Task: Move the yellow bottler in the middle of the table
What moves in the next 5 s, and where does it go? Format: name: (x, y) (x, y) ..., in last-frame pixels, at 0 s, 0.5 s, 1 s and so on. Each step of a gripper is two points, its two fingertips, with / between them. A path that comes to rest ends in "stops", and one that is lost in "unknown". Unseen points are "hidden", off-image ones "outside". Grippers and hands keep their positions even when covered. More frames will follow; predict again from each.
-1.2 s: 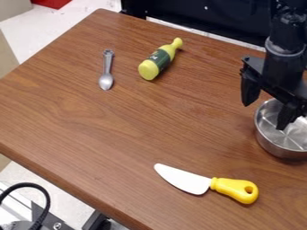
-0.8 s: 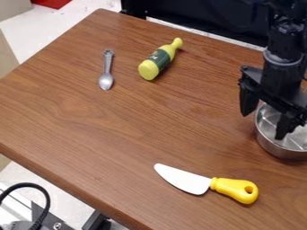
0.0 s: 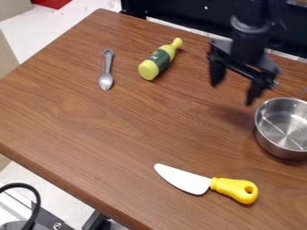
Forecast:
yellow bottle with green label: (160, 59) (160, 59) (160, 59) (160, 59) (160, 59) (160, 60) (164, 64) (167, 67) (159, 86) (142, 103) (134, 112)
black robot gripper: (214, 86)/(249, 105) (169, 48)/(199, 64) (153, 42)/(181, 56) (144, 44)/(172, 56) (145, 51)/(173, 61) (142, 61)/(167, 72) (145, 70)/(168, 80) (148, 78)/(168, 88) (138, 99)/(160, 109) (119, 114)/(140, 125) (110, 123)/(132, 134)

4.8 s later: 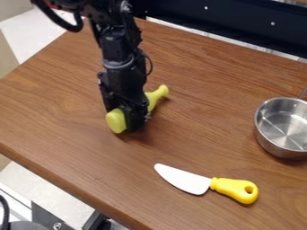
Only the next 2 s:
yellow bottle with green label: (135, 109) (132, 116) (129, 123) stops
black robot gripper: (111, 120)/(132, 131) (109, 127)/(132, 139) (107, 135)/(133, 148) (112, 117)/(140, 130) (117, 99)/(148, 112)

